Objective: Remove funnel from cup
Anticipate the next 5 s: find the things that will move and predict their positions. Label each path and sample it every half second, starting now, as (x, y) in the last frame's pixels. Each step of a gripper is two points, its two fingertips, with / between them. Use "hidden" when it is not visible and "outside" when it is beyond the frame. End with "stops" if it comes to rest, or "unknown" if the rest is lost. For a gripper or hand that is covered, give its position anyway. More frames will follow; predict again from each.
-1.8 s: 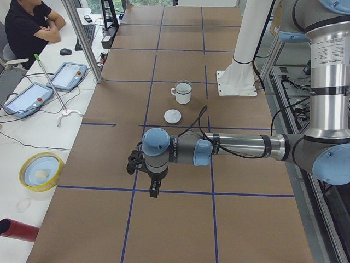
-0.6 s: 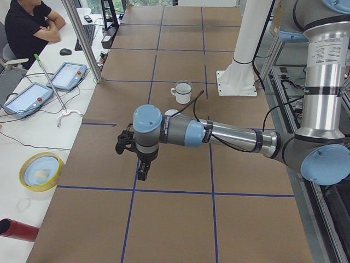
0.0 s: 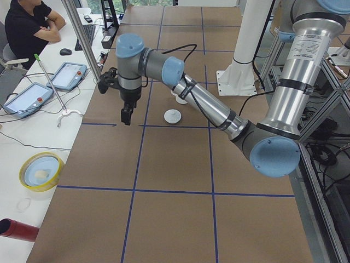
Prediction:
clear glass funnel: hidden hidden (184, 87) (184, 87) (184, 87) (184, 87) (184, 87) (184, 87) (179, 80) (172, 69) (163, 63)
robot's left gripper: (128, 121)/(134, 105) (146, 88)/(149, 76) (165, 78)/(167, 67) (176, 74)/(176, 65) (180, 79)/(180, 71) (181, 84)/(182, 76) (181, 86)/(182, 80) (182, 85)/(182, 82) (183, 80)/(183, 80) (178, 66)/(178, 66) (157, 52)/(157, 52)

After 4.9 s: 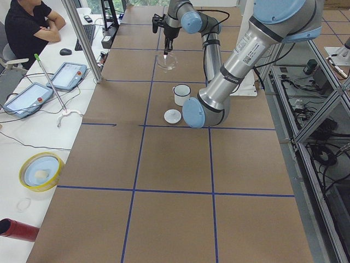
clear glass funnel: (166, 61) (151, 70) (136, 79) (129, 86) (131, 92) (134, 97) stops
robot's left gripper: (163, 54)/(163, 54) (136, 53)/(136, 53) (122, 67)/(122, 66) (127, 83)/(126, 82) (131, 92)/(130, 92) (134, 96)/(131, 91) (136, 92)/(130, 80) (141, 87)/(136, 74) (148, 90)/(145, 78) (150, 101)/(150, 89) (150, 108)/(151, 96)

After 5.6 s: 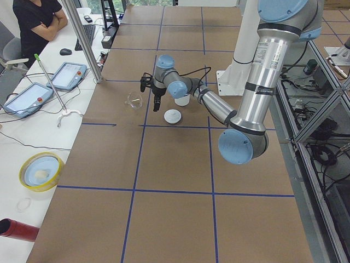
white round lid: (172, 116) (172, 116) (172, 116) (172, 116) (172, 116) (172, 116) (172, 107) (171, 97) (175, 89) (180, 84) (180, 86)
robot's left gripper: (163, 113)/(164, 102) (171, 115)/(172, 105) (172, 117)/(173, 108) (172, 117)/(172, 110) (172, 117)/(172, 111) (172, 117)/(172, 111) (172, 113)/(172, 109) (170, 97)/(170, 94) (175, 85)/(175, 81) (179, 83)/(179, 80) (180, 86)/(179, 83)

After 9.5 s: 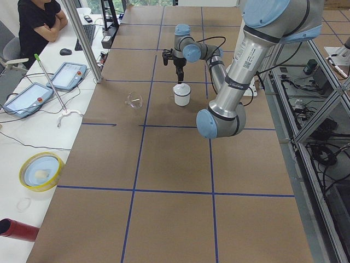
robot's left gripper: (179, 84)/(178, 75) (156, 83)/(156, 72) (138, 100)/(140, 89) (132, 126)/(137, 112) (136, 181)/(144, 163) (150, 204)/(156, 183) (156, 203)/(161, 183) stops

